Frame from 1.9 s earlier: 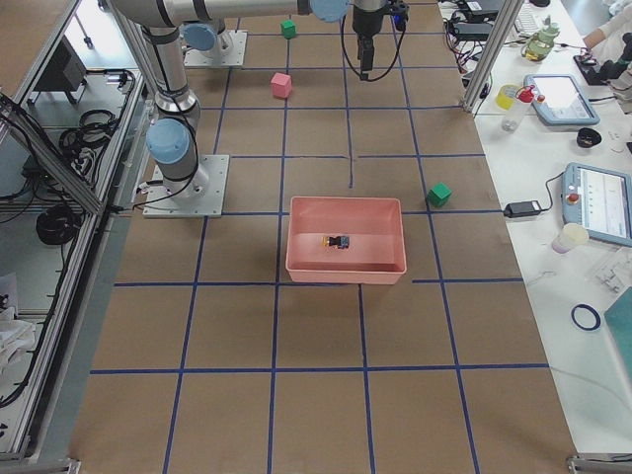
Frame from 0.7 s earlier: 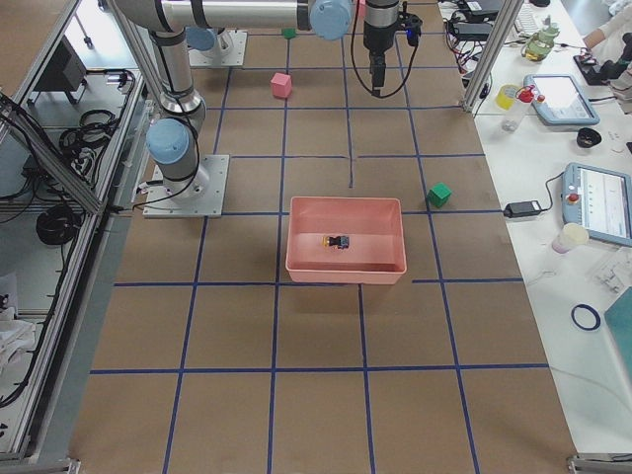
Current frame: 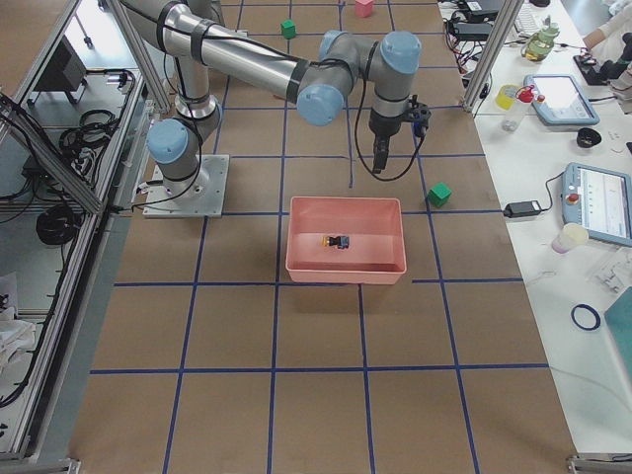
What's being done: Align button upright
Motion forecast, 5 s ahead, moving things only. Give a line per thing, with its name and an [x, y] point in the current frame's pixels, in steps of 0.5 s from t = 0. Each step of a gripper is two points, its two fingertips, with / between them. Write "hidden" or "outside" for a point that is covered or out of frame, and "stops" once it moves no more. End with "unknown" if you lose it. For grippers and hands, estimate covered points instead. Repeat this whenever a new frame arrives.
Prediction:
robot's right gripper: [379, 146]/[377, 170] [366, 196]/[365, 222] [354, 220]/[353, 246] [351, 226]/[350, 252] [352, 228]/[351, 254] [352, 230]/[351, 255] [350, 229]/[349, 255] stops

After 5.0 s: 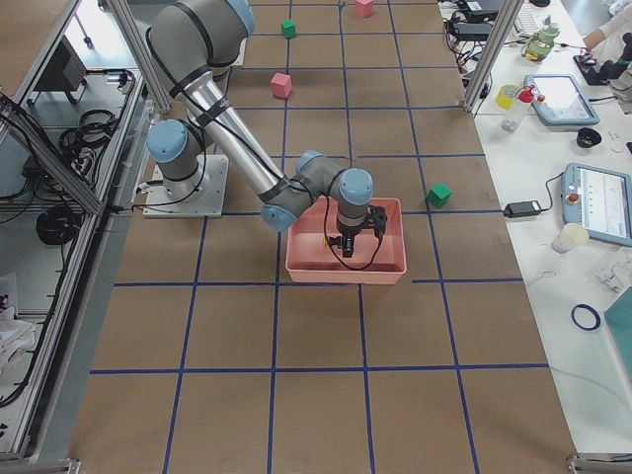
yellow-capped black push button: [337, 242] [337, 243] [337, 243] [342, 229] [348, 210] [364, 158] [361, 132] [359, 105] [357, 87] [356, 91] [351, 95]
robot's right gripper: [347, 233]/[346, 255] [346, 239]/[346, 251] [346, 240]/[346, 252] [348, 235]/[348, 246] [358, 207]/[359, 219] [375, 154]/[377, 165] [374, 99]/[374, 108] [370, 82]/[370, 91] [365, 84]/[365, 91] [362, 88]/[362, 96] [356, 93]/[357, 101]

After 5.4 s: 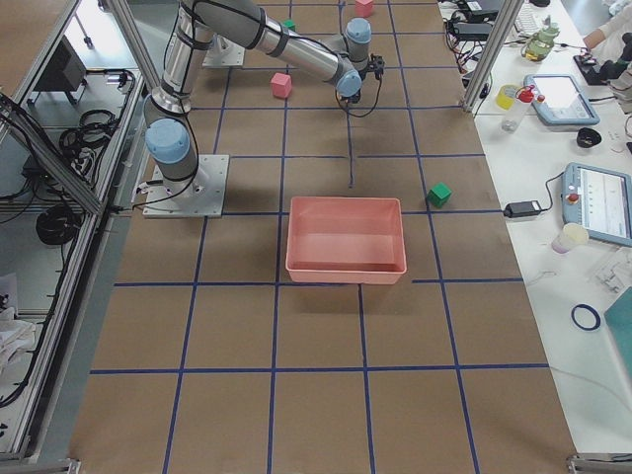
robot's left gripper: outside outside outside outside [345, 14]/[343, 28] [336, 46]/[334, 59] [330, 68]/[329, 81] [333, 77]/[333, 89] [337, 84]/[337, 96] [343, 87]/[342, 100] [344, 90]/[342, 101]
robot's right gripper: [354, 94]/[355, 102] [355, 83]/[356, 101] [357, 63]/[359, 82] [361, 62]/[364, 81] [352, 55]/[355, 73] stops

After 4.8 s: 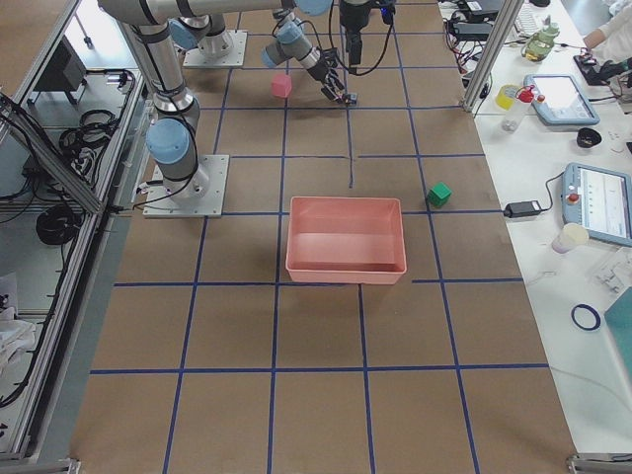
yellow-capped black push button: [347, 98] [348, 96] [350, 93] [358, 83] [354, 83] [350, 84] [347, 85] [351, 91] [350, 96] stops
robot's left gripper: [344, 89]/[342, 101] [345, 94]/[344, 100] [348, 89]/[347, 95] [354, 80]/[356, 85] [345, 70]/[350, 75] [337, 79]/[346, 81] [343, 82]/[353, 84] [346, 90]/[356, 92] [345, 93]/[355, 96] stops

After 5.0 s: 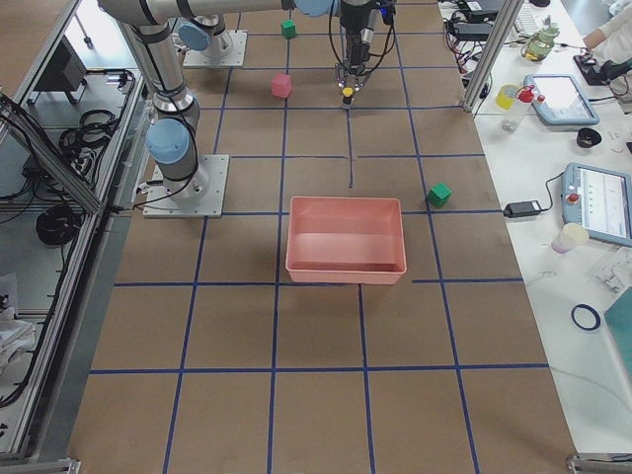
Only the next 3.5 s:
robot's left gripper: [342, 94]/[352, 96] [343, 80]/[365, 84] [344, 48]/[365, 51] [327, 8]/[335, 17] outside outside outside outside

